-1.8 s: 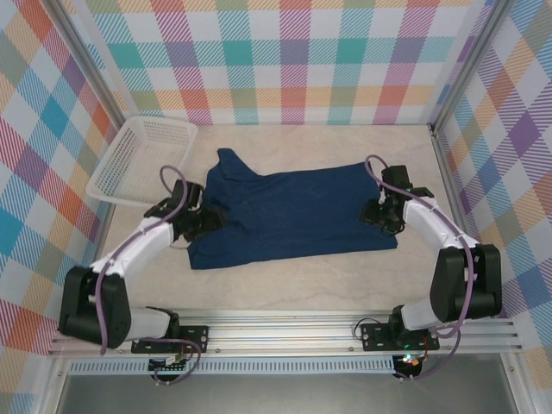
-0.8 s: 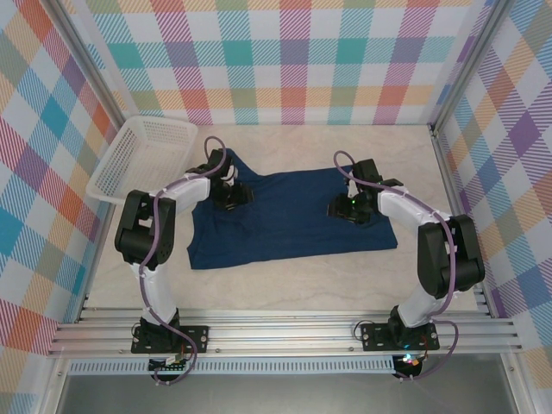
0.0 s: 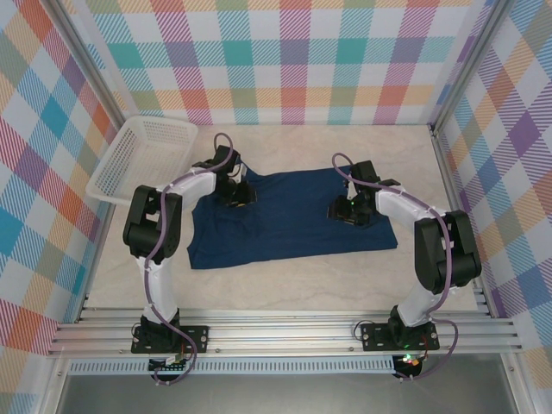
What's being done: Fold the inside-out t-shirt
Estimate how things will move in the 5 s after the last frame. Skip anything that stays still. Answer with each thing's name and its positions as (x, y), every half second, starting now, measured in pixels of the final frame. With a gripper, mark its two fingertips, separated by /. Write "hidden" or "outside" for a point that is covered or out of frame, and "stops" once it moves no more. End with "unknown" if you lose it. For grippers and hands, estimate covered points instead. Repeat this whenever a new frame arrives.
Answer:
navy blue t-shirt: (286, 215) (286, 215) (286, 215) (286, 215) (286, 215) (286, 215) (286, 215) (286, 215) (286, 215) (290, 217) (296, 224)
robot's left gripper: (247, 202)/(253, 201) (259, 192)/(262, 191) (221, 195)/(229, 191) (202, 201)/(212, 195) (208, 198)/(216, 194) (216, 198)/(222, 195) (218, 195)/(218, 194) (212, 192)/(218, 188) (212, 210)/(226, 203) (212, 241)/(229, 234) (217, 263)/(234, 256)
robot's right gripper: (332, 216)/(344, 219) (332, 218)/(344, 221) (299, 218)/(312, 217) (243, 209)/(254, 205) (248, 204)/(250, 203) (251, 203)/(253, 202) (261, 200)/(263, 200) (264, 199)/(269, 199) (318, 202)/(329, 202) (361, 224)/(373, 229) (373, 248)/(385, 254)

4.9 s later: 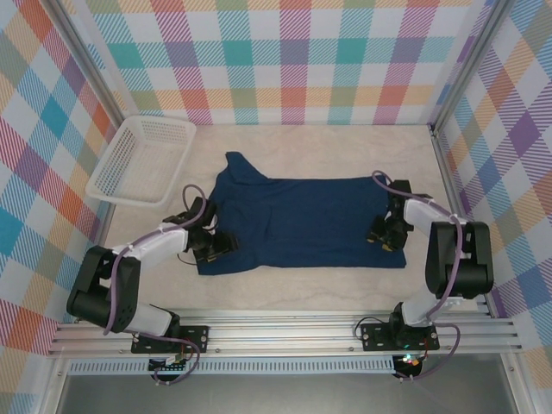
navy blue t-shirt: (296, 222) (295, 235) (295, 237) (295, 237) (295, 237) (295, 237) (295, 236) (295, 236) (295, 237) (296, 244) (297, 249)
robot's left gripper: (216, 257)/(233, 250) (214, 228)/(233, 221) (219, 172)/(235, 166) (228, 169)/(235, 167) (234, 166)/(235, 166) (236, 167)/(236, 167) (236, 167)/(237, 167) (232, 152)/(232, 152) (222, 164)/(222, 163) (221, 183)/(221, 183) (221, 206)/(222, 206)
robot's right gripper: (372, 241)/(383, 247) (373, 223)/(386, 230) (369, 193)/(382, 199) (367, 195)/(379, 201) (374, 193)/(389, 199) (376, 186)/(389, 191) (379, 186)/(384, 188) (381, 184)/(382, 184) (385, 187)/(385, 187) (390, 199)/(391, 199) (395, 207)/(395, 207)

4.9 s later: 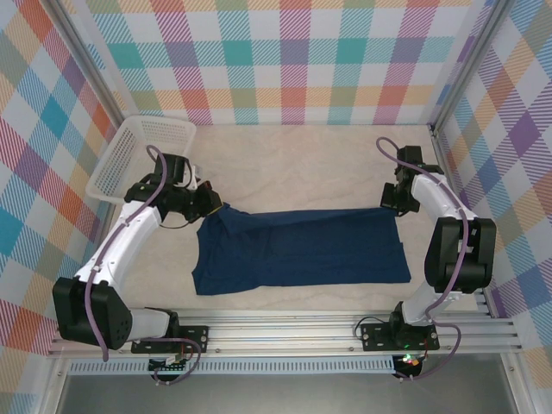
robot's left gripper: (221, 205)/(221, 205) (220, 211)/(220, 211) (219, 226)/(219, 226) (217, 234)/(217, 234) stops
robot's right gripper: (394, 206)/(394, 206) (396, 209)/(396, 209) (397, 221)/(397, 221) (395, 231)/(396, 231) (394, 234)/(394, 235) (395, 235)/(398, 236) (317, 224)/(328, 222) (235, 266)/(243, 258) (228, 252)/(235, 245) (234, 251)/(235, 250) (238, 249)/(238, 249)

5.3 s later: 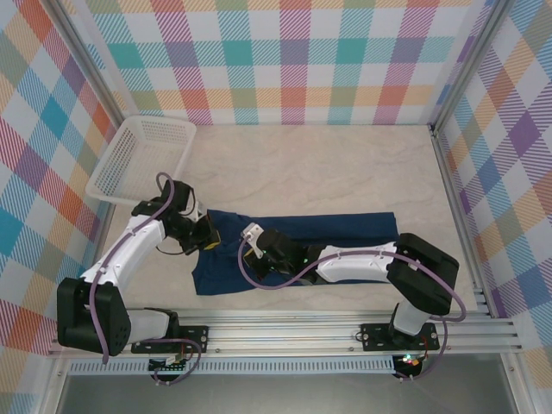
navy blue t-shirt: (297, 250) (297, 250) (297, 250) (297, 250) (297, 250) (297, 250) (297, 250) (298, 250) (301, 251) (304, 251) (274, 245)
robot's left gripper: (217, 242)/(217, 242) (210, 270)/(215, 267) (204, 248)/(217, 239) (214, 248)/(226, 241) (196, 239)/(215, 230) (194, 252)/(220, 241) (196, 253)/(224, 247) (209, 253)/(232, 250) (220, 251)/(231, 251) (238, 248)/(238, 248) (198, 235)/(198, 235)
robot's right gripper: (247, 256)/(247, 256) (254, 267)/(254, 266) (251, 262)/(259, 253) (245, 267)/(252, 263) (253, 265)/(262, 258) (303, 232)/(318, 230) (301, 243)/(315, 243) (299, 243)/(313, 243) (298, 243)/(312, 244) (299, 243)/(313, 244) (313, 234)/(328, 234)

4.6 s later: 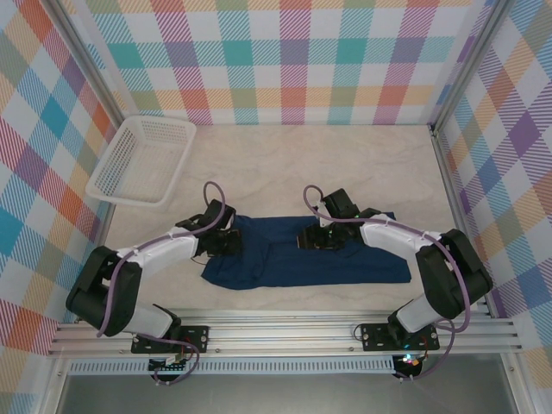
navy blue t-shirt: (304, 251) (267, 244) (247, 238) (269, 241) (280, 243) (284, 245) stops
robot's left gripper: (235, 246)/(235, 245) (187, 230)/(187, 230) (192, 206)/(192, 206) (273, 218)/(273, 218) (285, 224)/(285, 224) (295, 229)/(296, 229) (303, 235)/(303, 235) (305, 228)/(321, 234) (247, 214)/(266, 213) (234, 227)/(253, 224) (232, 234)/(251, 231)
robot's right gripper: (301, 244)/(315, 245) (318, 229)/(333, 229) (333, 227)/(349, 229) (333, 231)/(348, 233) (326, 239)/(338, 243) (321, 242)/(328, 246) (319, 241)/(327, 245) (338, 236)/(350, 241) (308, 248)/(327, 243) (278, 247)/(292, 232) (305, 222)/(307, 221)

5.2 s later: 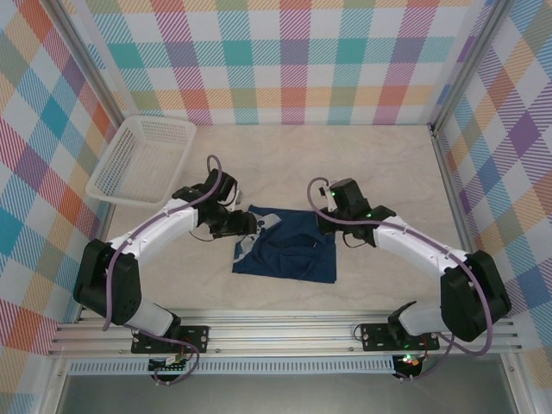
navy blue t-shirt: (286, 244) (288, 244) (291, 241) (291, 242) (295, 243) (298, 245) (299, 246) (299, 246) (298, 247) stops
robot's left gripper: (234, 233)/(253, 231) (249, 237)/(268, 238) (273, 247)/(291, 253) (292, 255)/(299, 257) (318, 259)/(319, 259) (336, 262)/(346, 273) (276, 221)/(295, 228) (270, 220)/(289, 222) (251, 241)/(270, 241) (251, 253)/(271, 255) (260, 216)/(279, 216)
robot's right gripper: (320, 217)/(322, 217) (335, 209)/(342, 210) (334, 217)/(348, 221) (325, 216)/(329, 218) (322, 200)/(323, 200) (326, 204)/(333, 207) (340, 240)/(354, 246) (344, 264)/(351, 267) (355, 250)/(355, 250) (355, 215)/(365, 218) (342, 216)/(353, 218)

